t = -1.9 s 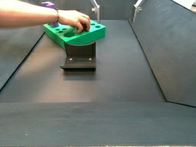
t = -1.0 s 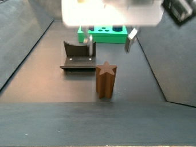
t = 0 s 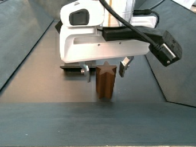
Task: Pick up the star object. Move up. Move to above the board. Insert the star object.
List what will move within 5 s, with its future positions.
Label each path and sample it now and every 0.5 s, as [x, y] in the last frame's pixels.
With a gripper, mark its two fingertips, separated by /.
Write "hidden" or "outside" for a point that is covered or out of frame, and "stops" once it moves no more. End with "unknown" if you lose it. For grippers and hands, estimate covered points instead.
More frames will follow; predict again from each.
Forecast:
brown star peg: [106, 80] [104, 78] [106, 76] [107, 69] [113, 55] [131, 37] [145, 18] [160, 0] hidden hidden hidden
gripper: [91, 80]/[119, 75] [98, 76]/[111, 74] [100, 73]/[113, 72] [101, 66]/[114, 64] [106, 53]/[121, 52] [126, 31]/[142, 30] outside outside outside outside outside

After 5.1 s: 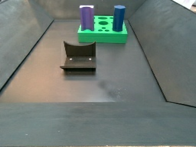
brown star peg: hidden hidden hidden [119, 0] [117, 6] [116, 10] [117, 12] [117, 12] [117, 12] [118, 12] [118, 15]
gripper: outside outside outside outside [115, 0]/[121, 1] [115, 5]/[121, 7] [116, 9]/[120, 10] [116, 9]/[120, 10] [116, 9]/[120, 10] [116, 9]/[121, 10] [116, 12]/[120, 13]

